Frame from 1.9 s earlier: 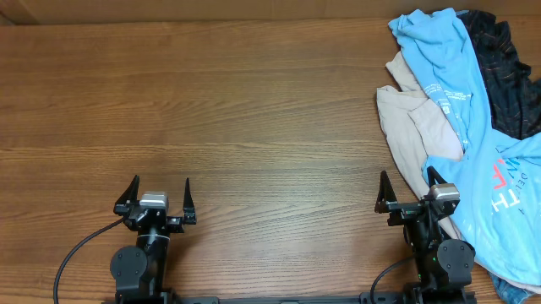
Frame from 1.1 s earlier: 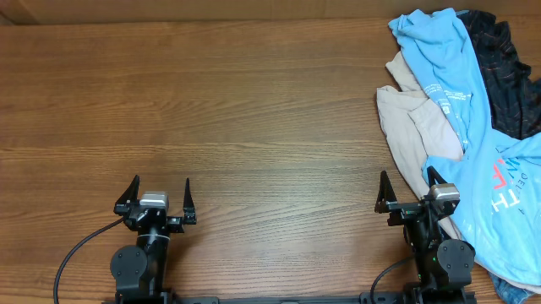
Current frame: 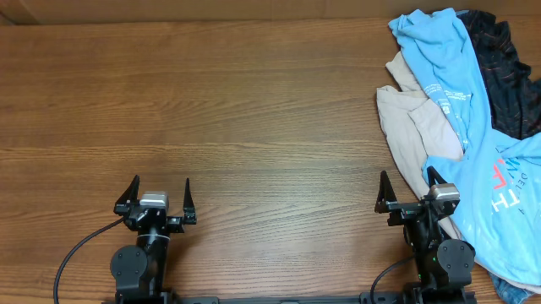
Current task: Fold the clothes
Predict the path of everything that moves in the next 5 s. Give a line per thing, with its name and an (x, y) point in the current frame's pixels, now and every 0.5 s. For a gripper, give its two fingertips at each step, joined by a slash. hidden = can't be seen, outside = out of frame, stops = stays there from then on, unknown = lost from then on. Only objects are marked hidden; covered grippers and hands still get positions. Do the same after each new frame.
light blue printed T-shirt: (480, 148) (480, 148) (480, 148) (480, 148) (480, 148) (480, 148) (479, 147) (480, 142) (480, 136) (480, 133) (477, 139)
beige garment: (438, 154) (438, 154) (438, 154) (438, 154) (438, 154) (438, 154) (438, 153) (439, 149) stops
robot's left gripper: (139, 177)/(186, 179) (139, 177)/(186, 179) (147, 177)/(193, 182) (132, 172)/(183, 174) (148, 164)/(194, 166) stops
robot's right gripper: (383, 173)/(427, 169) (383, 173)/(427, 169) (386, 173)/(425, 172) (408, 156)/(453, 168) (436, 174)/(471, 205) (447, 181)/(476, 209) (458, 201)/(458, 201) (482, 160)/(483, 160) (475, 162)/(478, 164) (475, 164)/(477, 165) (471, 164)/(479, 169)

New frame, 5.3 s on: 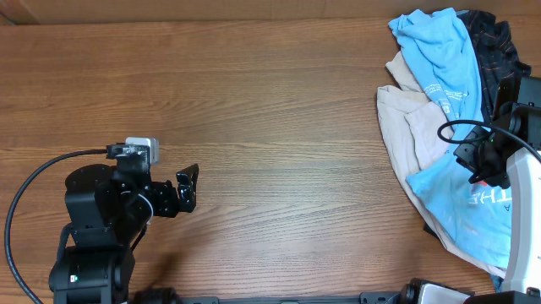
light blue printed T-shirt: (473, 148) (473, 148) (460, 138) (431, 129) (360, 141) (337, 150) (336, 150) (331, 151) (312, 151) (251, 143) (190, 134)
robot's left gripper: (149, 164)/(194, 166) (149, 164)/(194, 166) (149, 164)/(194, 166) (149, 164)/(194, 166) (148, 162)/(194, 165) (158, 165)/(201, 167) (214, 189)/(249, 183) (244, 201)/(262, 192) (182, 164)/(182, 164) (96, 169)/(128, 136) (129, 215)/(159, 189)
robot's right gripper: (468, 163)/(481, 172) (431, 180)/(448, 193) (439, 191)/(439, 191) (357, 144)/(358, 144) (244, 152)/(248, 151) (287, 109)/(325, 104) (349, 99)/(391, 104) (360, 99)/(402, 107) stops

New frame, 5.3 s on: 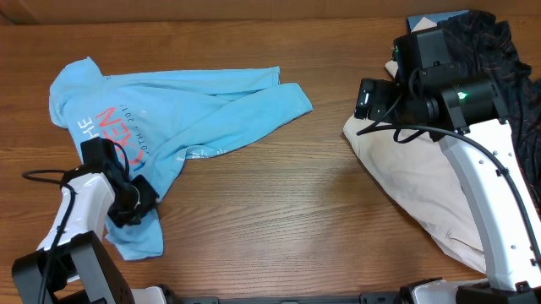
light blue printed T-shirt: (154, 129) (154, 129) (154, 127) (156, 131) (157, 133) (156, 129) (166, 124) (218, 131) (226, 141) (221, 142) (218, 144)
robot's left gripper: (144, 213)/(153, 206) (147, 216)/(147, 216) (126, 208)/(126, 208) (94, 220)/(94, 220) (100, 222)/(100, 221) (99, 221)/(100, 220) (77, 181)/(77, 181) (101, 184)/(101, 184) (108, 189)/(108, 189) stops
robot's right gripper: (360, 104)/(404, 111) (348, 108)/(390, 113) (296, 83)/(329, 80) (270, 105)/(299, 97) (265, 112)/(291, 104) (278, 109)/(279, 109) (344, 65)/(344, 65) (380, 133)/(381, 133) (375, 159)/(383, 158) (355, 144)/(370, 144) (341, 154)/(354, 154)

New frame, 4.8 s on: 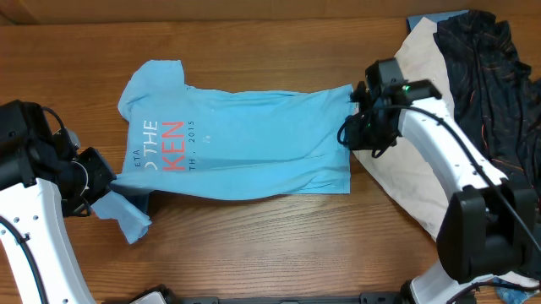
robot's right gripper: (344, 146)/(357, 146) (340, 154)/(350, 154) (335, 158)/(346, 158) (344, 165)/(345, 165) (355, 131)/(355, 131) (363, 144)/(364, 144) (363, 146)/(366, 146) (361, 147)/(369, 147) (334, 164)/(342, 164) stops

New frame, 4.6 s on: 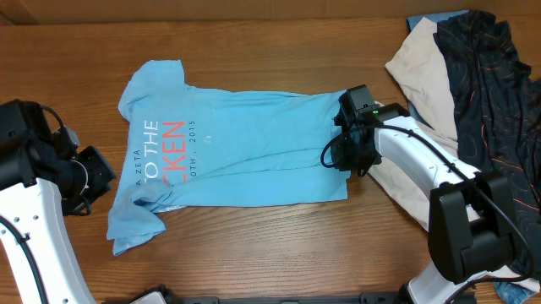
light blue printed T-shirt: (219, 149) (219, 149) (219, 149) (219, 149) (219, 149) (219, 149) (219, 149) (218, 145) (216, 118) (222, 148) (200, 93)
robot's left gripper: (106, 187)/(108, 185) (106, 187)/(108, 185) (106, 187)/(108, 185) (107, 189)/(109, 187) (113, 218)/(136, 199) (117, 217)/(137, 201) (130, 212)/(141, 204) (120, 191)/(120, 191) (42, 130)/(42, 130) (2, 145)/(2, 144) (52, 62)/(52, 61)
robot's right gripper: (339, 165)/(347, 164) (336, 166)/(345, 165) (338, 168)/(340, 167) (339, 169)/(339, 169) (339, 170)/(340, 170) (339, 170)/(340, 170) (340, 170)/(340, 170) (342, 166)/(342, 166) (394, 78)/(394, 78) (462, 51)/(463, 51) (354, 22)/(354, 22)

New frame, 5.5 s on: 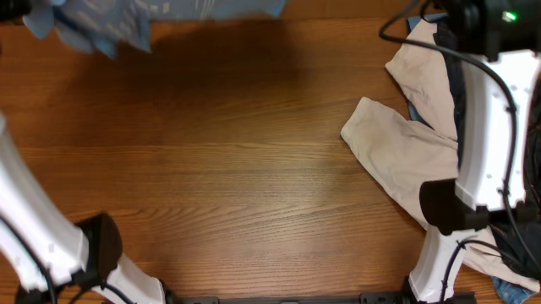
light blue printed T-shirt: (165, 2) (218, 66) (230, 97) (227, 117) (223, 125) (219, 128) (218, 129) (210, 136) (203, 145) (201, 150) (200, 156)
robot's left gripper: outside (130, 105)/(130, 105) (152, 176)/(152, 176) (138, 207)/(138, 207) (105, 215)/(137, 198) (103, 215)/(127, 196) (123, 213)/(140, 198) (120, 233)/(120, 232) (43, 209)/(55, 197) (67, 232)/(83, 216) (90, 251)/(107, 234)
robot's right gripper: outside (385, 86)/(385, 86) (382, 131)/(382, 131) (378, 167)/(378, 167) (379, 172)/(380, 172) stops

